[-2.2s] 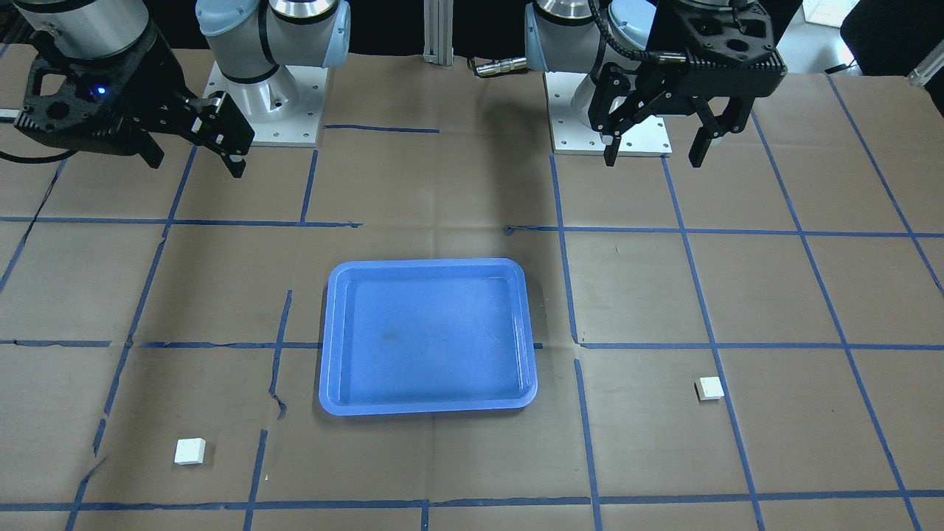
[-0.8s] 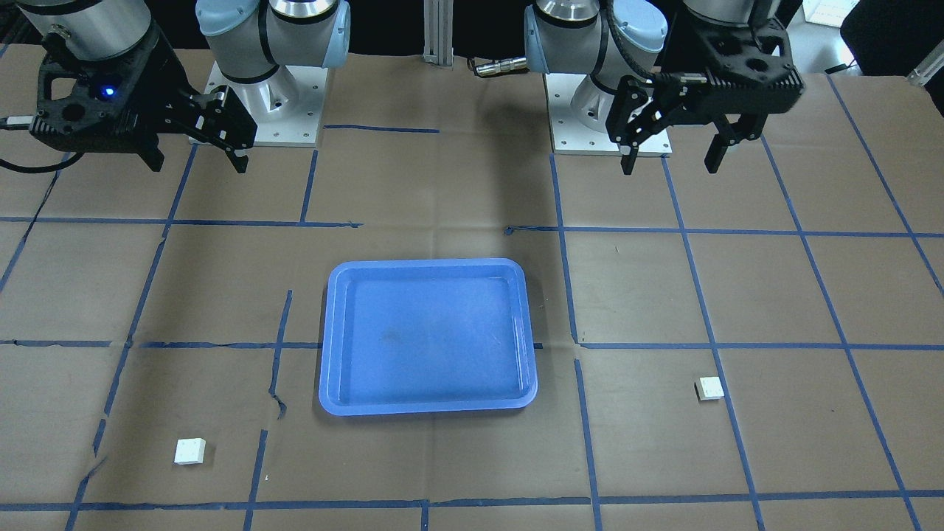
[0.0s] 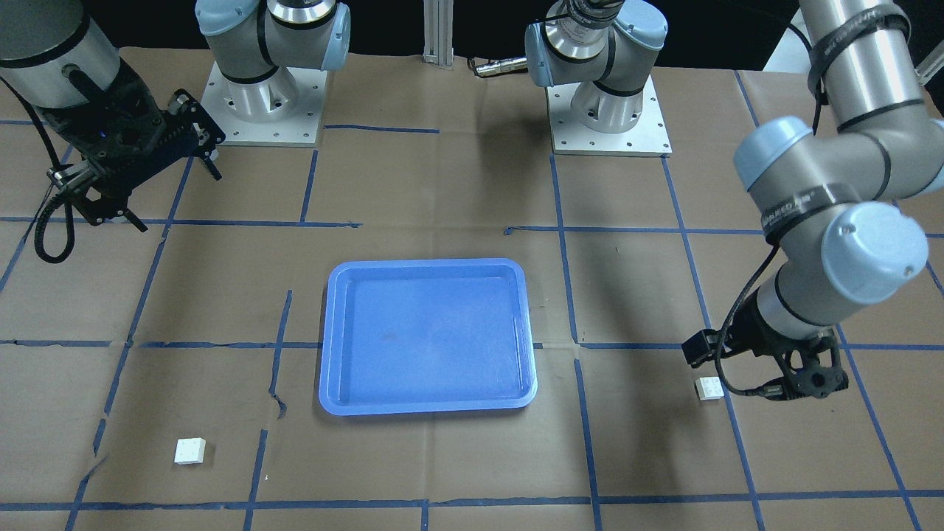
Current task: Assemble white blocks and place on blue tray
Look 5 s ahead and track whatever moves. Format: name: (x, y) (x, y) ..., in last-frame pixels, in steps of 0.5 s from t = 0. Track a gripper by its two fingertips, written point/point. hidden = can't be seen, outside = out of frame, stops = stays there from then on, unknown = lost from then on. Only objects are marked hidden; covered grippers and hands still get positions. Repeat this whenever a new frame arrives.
small white block: (710, 388) hidden hidden (710, 388) (668, 386) (599, 382) (530, 378) (475, 343) (432, 313) hidden hidden
small white block: (189, 451) (189, 451) (189, 451) (189, 451) (189, 451) (189, 451) (189, 451) (186, 452) (182, 449) (171, 429) (176, 400)
robot's left gripper: (748, 360)/(692, 370) (737, 392)/(683, 397) (732, 396)/(681, 401) (726, 389)/(685, 393) (715, 390)/(695, 392) (670, 381)/(649, 380) (533, 354)/(511, 353) (449, 315)/(428, 314) (444, 319)/(428, 306) (438, 335)/(434, 316) (439, 333)/(438, 314)
robot's right gripper: (206, 184)/(142, 234) (125, 232)/(85, 299) (89, 320)/(60, 394) (133, 404)/(114, 475) (172, 422)/(164, 487) (187, 410)/(181, 471) (187, 417)/(180, 476) (191, 435)/(187, 464) (183, 443)/(180, 467) (164, 433)/(157, 459) (181, 378)/(174, 403)

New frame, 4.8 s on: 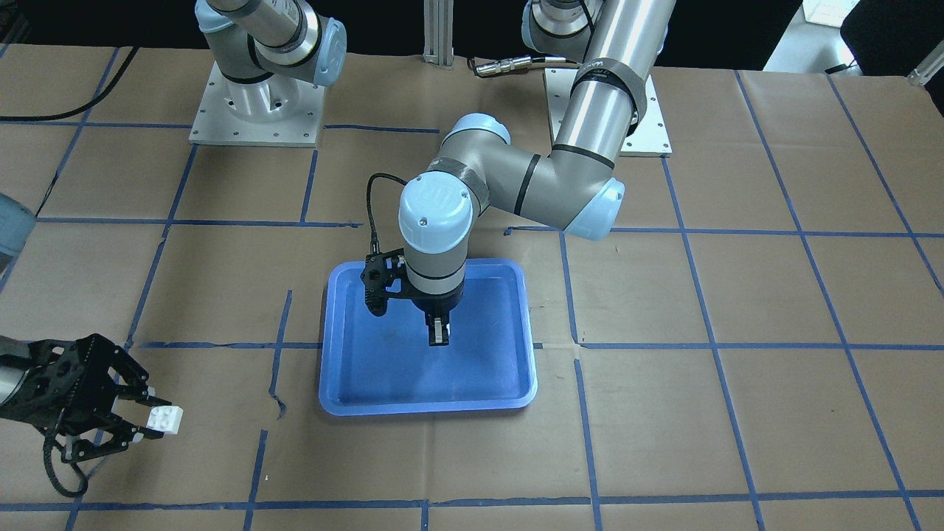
small white block: (165, 419) (186, 381) (207, 343) (233, 330) (261, 332) (292, 333) (335, 330) (377, 327) (413, 326) (418, 332) (421, 332)
robot's left gripper: (436, 336)/(435, 317) (441, 332)/(440, 313) (440, 337)/(439, 316) (438, 347)/(436, 300) (454, 299)/(446, 249) (532, 199)/(494, 156) (596, 153)/(532, 124) (640, 129)/(568, 116) (674, 123)/(601, 118) (682, 121)/(608, 117) (687, 120)/(613, 117)
robot's right gripper: (167, 411)/(160, 436) (197, 351)/(189, 374) (215, 322)/(207, 343) (223, 321)/(215, 342) (253, 323)/(245, 344) (335, 319)/(330, 339) (387, 313)/(386, 331) (407, 318)/(407, 336) (415, 315)/(415, 333) (418, 325)/(417, 342) (418, 327)/(417, 344)

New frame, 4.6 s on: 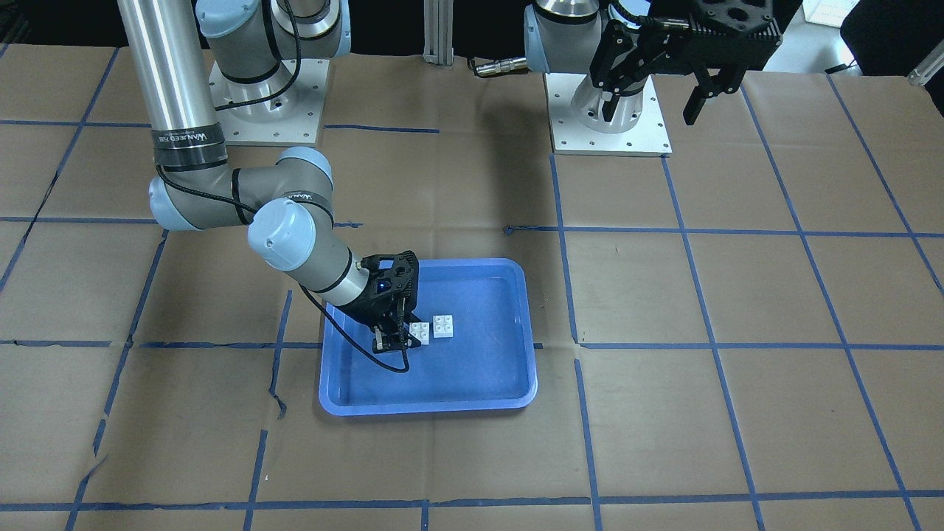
robot's left gripper: (683, 121)/(609, 117) (687, 120)/(614, 118) (691, 119)/(617, 117) (693, 118)/(619, 116) (692, 119)/(618, 116) (691, 119)/(617, 116) (692, 119)/(617, 116) (694, 117)/(619, 115) (696, 119)/(622, 116) (693, 130)/(618, 127) (692, 152)/(617, 149)

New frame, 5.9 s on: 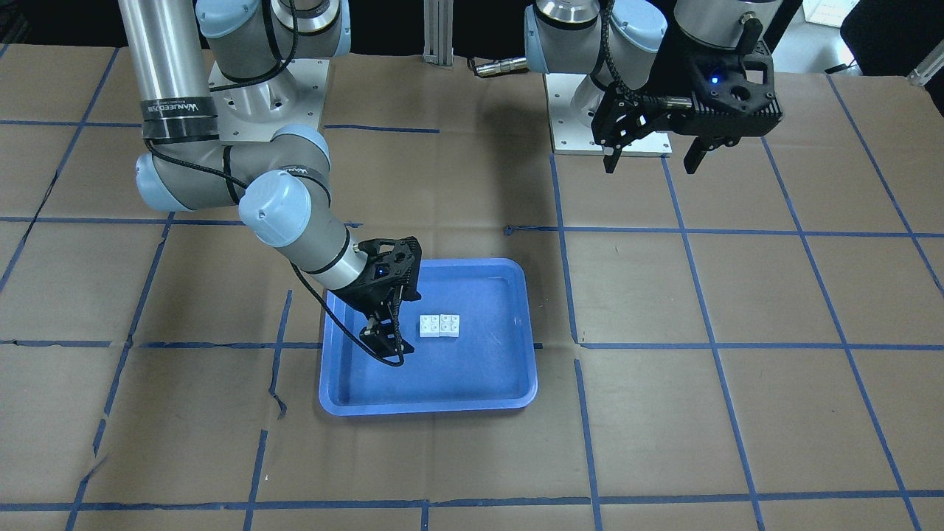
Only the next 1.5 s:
robot's right gripper: (406, 297)/(396, 347) (357, 283)/(326, 332) (308, 269)/(248, 301) (257, 225)/(182, 232)

